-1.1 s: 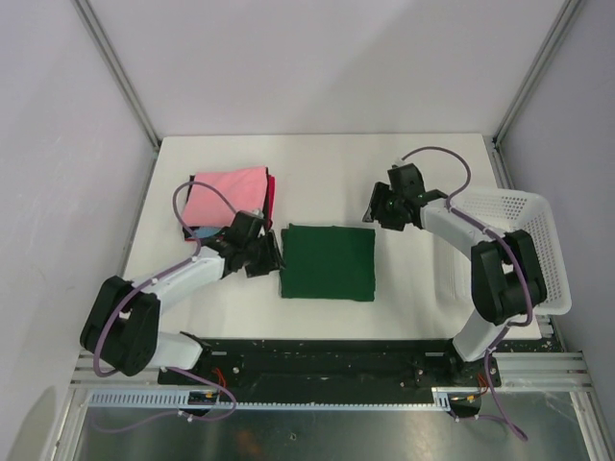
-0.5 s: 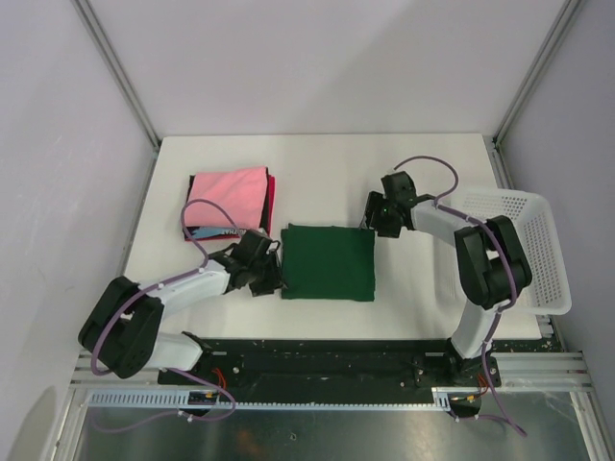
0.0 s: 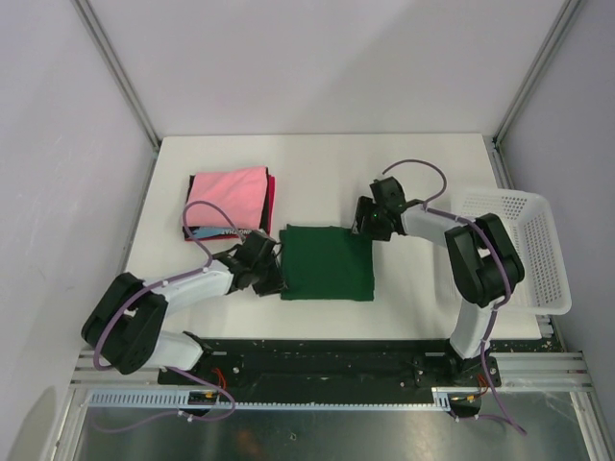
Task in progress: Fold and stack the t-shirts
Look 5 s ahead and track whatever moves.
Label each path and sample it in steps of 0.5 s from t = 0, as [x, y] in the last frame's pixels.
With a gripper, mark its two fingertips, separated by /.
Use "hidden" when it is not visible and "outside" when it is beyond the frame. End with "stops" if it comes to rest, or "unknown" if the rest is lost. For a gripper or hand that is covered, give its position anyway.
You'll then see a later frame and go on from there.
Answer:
green folded t-shirt: [328, 262] [324, 264] [322, 257] [321, 246] [293, 202] [262, 182] [239, 182] [232, 187] [226, 193] stops
robot's left gripper: [280, 290]/[288, 287] [285, 289]/[285, 289] [284, 276]/[284, 276] [281, 257]/[281, 257] [251, 216]/[251, 216] [221, 199]/[221, 199] [198, 197]/[198, 197] [187, 197]/[187, 197] [181, 213]/[183, 211] [165, 212]/[176, 201] [259, 215]/[275, 209]
robot's right gripper: [351, 233]/[369, 238] [351, 240]/[351, 240] [348, 227]/[348, 227] [349, 217]/[349, 217] [327, 170]/[327, 170] [285, 152]/[285, 152] [269, 155]/[269, 155] [262, 154]/[262, 154] [255, 162]/[261, 163] [276, 155]/[298, 163] [318, 167]/[341, 179]

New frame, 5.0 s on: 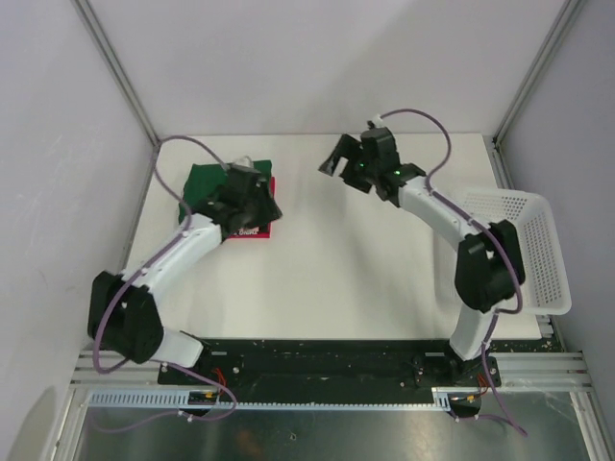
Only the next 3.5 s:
green folded t-shirt: [226, 194] [224, 191] [221, 185] [204, 171] [189, 159] stops
pink folded t-shirt: [226, 198] [224, 195] [221, 190] [204, 176] [189, 164] stops
black printed folded t-shirt: [228, 204] [226, 202] [223, 197] [206, 182] [190, 170] stops
red folded t-shirt: [231, 207] [229, 206] [226, 202] [209, 187] [194, 174] stops
robot's left gripper: [263, 219]/[279, 212] [267, 246]/[283, 234] [259, 233]/[272, 221] [236, 214]/[246, 205] [219, 199]/[231, 189] [239, 206]/[258, 196] [269, 211]/[301, 213] unknown
robot's right gripper: [321, 169]/[345, 181] [345, 198]/[370, 210] [351, 208]/[377, 219] [352, 209]/[378, 220] [353, 209]/[379, 219] [356, 207]/[382, 218] [372, 202]/[400, 213] unknown

